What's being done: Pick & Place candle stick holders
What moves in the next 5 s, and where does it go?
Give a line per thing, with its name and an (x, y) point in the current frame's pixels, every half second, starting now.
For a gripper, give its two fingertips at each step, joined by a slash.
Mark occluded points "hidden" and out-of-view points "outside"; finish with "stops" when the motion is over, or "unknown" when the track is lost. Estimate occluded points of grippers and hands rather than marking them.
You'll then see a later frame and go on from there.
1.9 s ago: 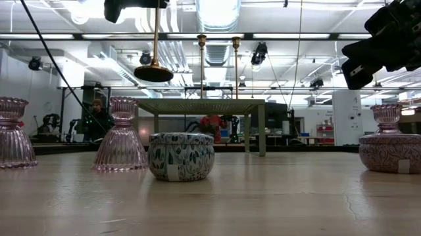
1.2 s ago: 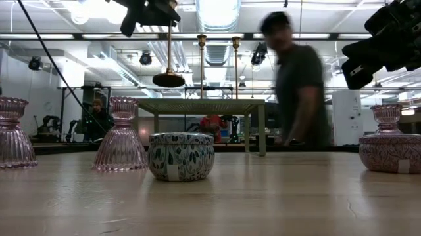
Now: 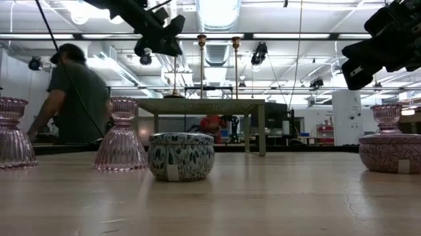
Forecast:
gold metal candlestick holder: (175, 68) (180, 73) (177, 75) (174, 76) stops
robot's left gripper: (177, 54)/(181, 53) (180, 60)/(184, 58) (175, 64)/(178, 63) (172, 66)/(176, 65) (172, 68)/(175, 67) (172, 71)/(176, 70) (173, 63)/(177, 62) (173, 67)/(177, 66) (175, 71)/(179, 70) (173, 74)/(179, 73) (163, 68)/(172, 64)

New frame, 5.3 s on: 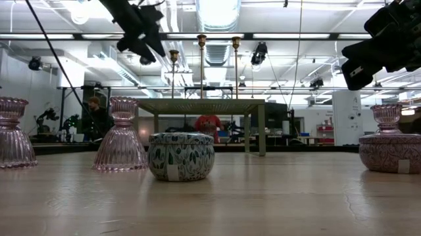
pink glass candlestick holder: (122, 135) (122, 135) (122, 135) (122, 135) (125, 136) (129, 133) (158, 100) (198, 64) (231, 50) (236, 79) (238, 87)
robot's left gripper: (156, 60)/(164, 55) (147, 46)/(148, 37) (134, 51)/(118, 39) (132, 93)/(116, 93) (132, 113)/(119, 116) (128, 111)/(125, 111) (149, 74)/(148, 74) (198, 28)/(197, 28) (221, 35)/(221, 35) (227, 64)/(228, 65) (230, 72)/(230, 72)

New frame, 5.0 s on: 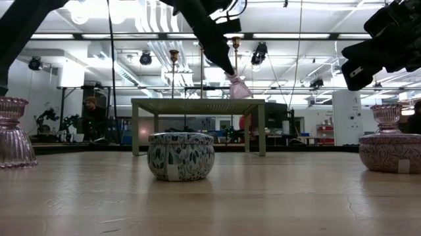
pink glass candlestick holder: (238, 87) (238, 87) (231, 88) (229, 88) (230, 88) (230, 88) (231, 88) (234, 88) stops
robot's left gripper: (230, 72)/(230, 72) (229, 74)/(229, 74) (229, 74)/(229, 75) (232, 71)/(233, 73) (227, 65)/(227, 66) (217, 79)/(218, 79) (219, 91)/(219, 91) (226, 88)/(226, 89) (203, 82)/(203, 82) (147, 51)/(146, 49) (49, 73)/(30, 63)

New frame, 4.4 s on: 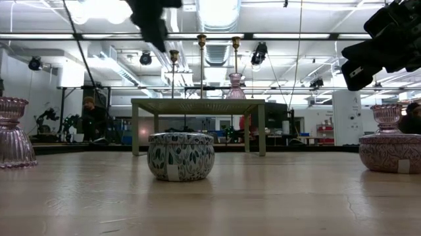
pink glass candlestick holder: (9, 134) (9, 134) (9, 134) (15, 134) (39, 125) (127, 80) (201, 50) (206, 85) (204, 86) (202, 87) (201, 87)
robot's left gripper: (165, 53)/(165, 52) (66, 67)/(50, 56) (21, 93)/(0, 87) (13, 112)/outside (35, 106)/(32, 106) (121, 61)/(120, 61) (192, 37)/(192, 37) (201, 73)/(201, 73) (196, 77)/(196, 78) stops

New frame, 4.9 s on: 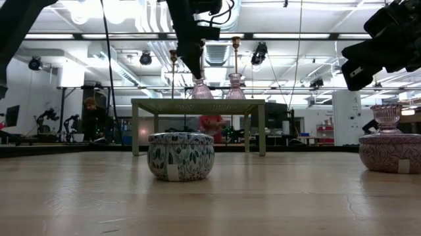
robot's left gripper: (198, 76)/(197, 77) (195, 77)/(195, 78) (195, 75)/(195, 76) (196, 75)/(196, 76) (204, 73)/(205, 75) (204, 67)/(205, 69) (213, 51)/(214, 50) (205, 38)/(205, 36) (159, 37)/(159, 37) (143, 40)/(142, 39) (142, 48)/(141, 47)
robot's right gripper: (344, 53)/(344, 53) (344, 53)/(344, 53) (344, 53)/(344, 53) (344, 53)/(344, 53) (344, 53)/(344, 53) (344, 53)/(344, 53) (344, 53)/(344, 53) (344, 53)/(344, 53) (344, 53)/(343, 53) outside (369, 61)/(368, 63)

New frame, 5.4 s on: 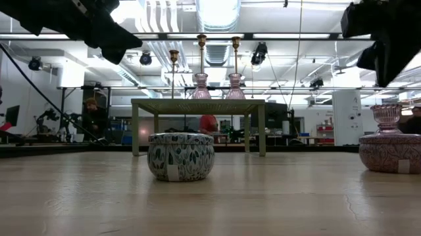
pink glass candlestick holder: (387, 136) (387, 136) (392, 136) (384, 135) (318, 117) (259, 125) (226, 136) (211, 136) stops
robot's left gripper: (143, 44)/(142, 43) (143, 44)/(142, 43) (143, 44)/(142, 43) (144, 47)/(143, 46) (147, 49)/(147, 48) (147, 49)/(147, 48) (147, 50)/(146, 49) (143, 64)/(143, 63) (142, 70)/(142, 69) (154, 65)/(153, 63) (174, 87)/(171, 79)
robot's right gripper: (389, 80)/(384, 85) (407, 92)/(393, 96) (407, 107)/(397, 108) (390, 119)/(388, 118) (324, 98)/(322, 98) (261, 109)/(260, 109) (228, 119)/(227, 119) (217, 105)/(214, 104) (241, 49)/(239, 51) (305, 31)/(305, 31) (339, 26)/(339, 26)

